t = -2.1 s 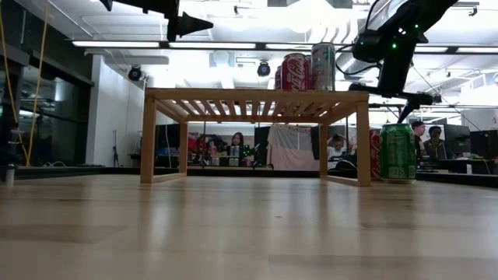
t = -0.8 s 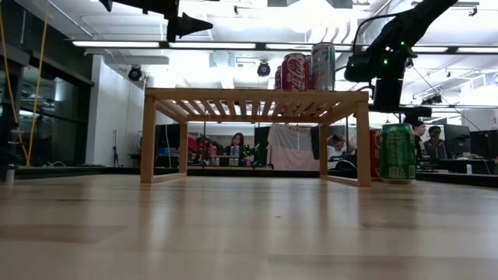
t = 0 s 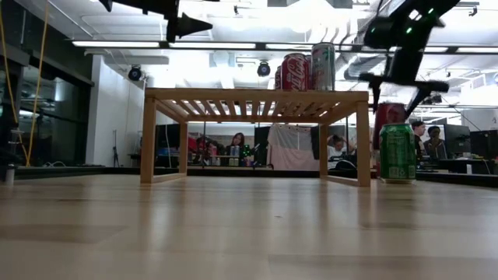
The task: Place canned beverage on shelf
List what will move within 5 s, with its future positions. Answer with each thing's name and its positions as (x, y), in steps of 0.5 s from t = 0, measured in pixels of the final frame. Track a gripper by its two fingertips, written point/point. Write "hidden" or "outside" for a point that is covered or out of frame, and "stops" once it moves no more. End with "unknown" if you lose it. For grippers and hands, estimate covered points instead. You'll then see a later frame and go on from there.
red Coca-Cola can: (389, 128) (391, 80) (339, 49) (288, 18) (254, 0) (249, 2) (247, 4) hidden hidden hidden hidden
robot's left gripper: (213, 27)/(220, 1) (212, 28)/(219, 3) (217, 6)/outside outside outside outside (247, 11)/outside outside outside outside outside
robot's right gripper: (377, 114)/(402, 118) (381, 61)/(403, 75) outside outside outside outside outside outside outside outside outside

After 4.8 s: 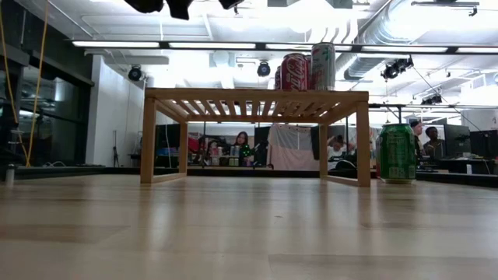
red Coca-Cola can: hidden hidden hidden (310, 30) (312, 44) (310, 56) (305, 62) (301, 66) stops
robot's left gripper: outside outside outside outside (197, 1)/outside (199, 10)/outside (199, 11)/outside (199, 11)/outside (199, 11)/outside (194, 3)/outside outside
robot's right gripper: outside outside outside outside/(308, 0) (303, 36)/(316, 46) (295, 48)/(314, 58) (290, 61)/(310, 68) (285, 57)/(312, 69) (296, 39)/(321, 54) (336, 9)/(354, 25) (342, 1)/(358, 18)

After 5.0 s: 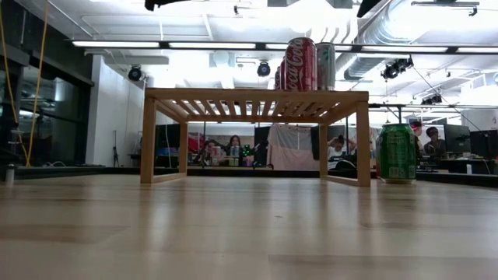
green Sprite can: (398, 153) (398, 153) (398, 153) (398, 153) (398, 153) (398, 153) (398, 153) (400, 152) (407, 149) (393, 85) (345, 0)
robot's right gripper: (342, 1)/(358, 18) outside/(356, 17) outside/(356, 17) outside/(360, 12) (406, 52)/(435, 62) (383, 105)/(423, 107) (376, 128)/(414, 127) (376, 133)/(413, 131) (386, 134)/(410, 132) (383, 76)/(402, 79) outside

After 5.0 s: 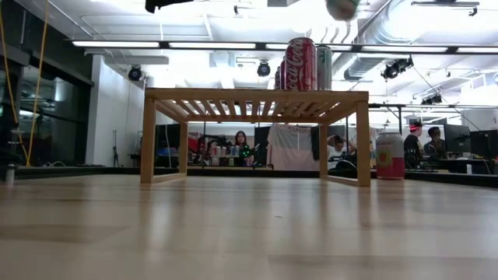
green Sprite can: (345, 0) (264, 8) (254, 60) (257, 63) (259, 66) (261, 68) (261, 68) (261, 68) (261, 68) (263, 66) (265, 64)
robot's left gripper: outside outside outside outside outside outside (206, 12)/outside (224, 51)/(229, 45) (249, 72)/(249, 72) (257, 75)/(257, 75) (257, 76)/(257, 76)
robot's right gripper: outside outside (249, 35)/(258, 43) (258, 45)/(267, 54) (257, 44)/(267, 54) (254, 39)/(265, 49) (276, 15)/(285, 26) outside/(345, 8) outside/(373, 15) (361, 2)/(372, 20) (361, 2)/(372, 20)

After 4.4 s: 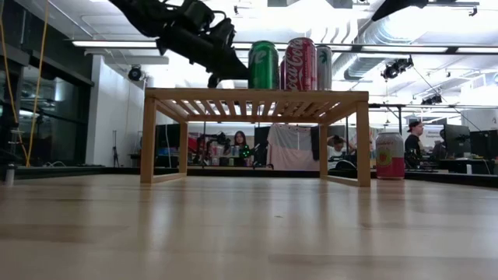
robot's left gripper: (255, 77)/(255, 77) (260, 74)/(260, 74) (229, 42)/(229, 42) outside (193, 3)/outside (139, 28)/outside outside outside outside outside outside
robot's right gripper: (361, 3)/(372, 20) (361, 2)/(372, 20) (356, 2)/(366, 20) (351, 8)/(361, 24) (351, 6)/(362, 23) (352, 15)/(367, 24) (356, 16)/(372, 21) stops

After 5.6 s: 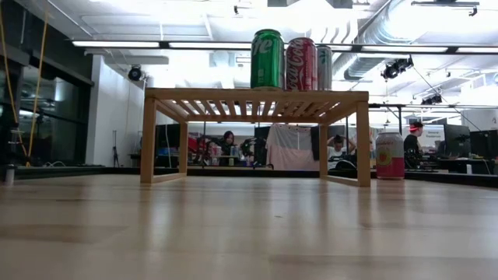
green Sprite can: hidden hidden (219, 29) (212, 58) (211, 65) (216, 68) (216, 68) (216, 68) (216, 68) (216, 66) (217, 60)
robot's left gripper: outside outside (206, 43)/(213, 31) (203, 58)/(213, 47) (200, 64)/(211, 52) (201, 64)/(213, 51) (206, 22)/(218, 5) (193, 34)/(200, 10) (203, 69)/(210, 57) (222, 75)/(227, 62) (222, 68)/(226, 55)

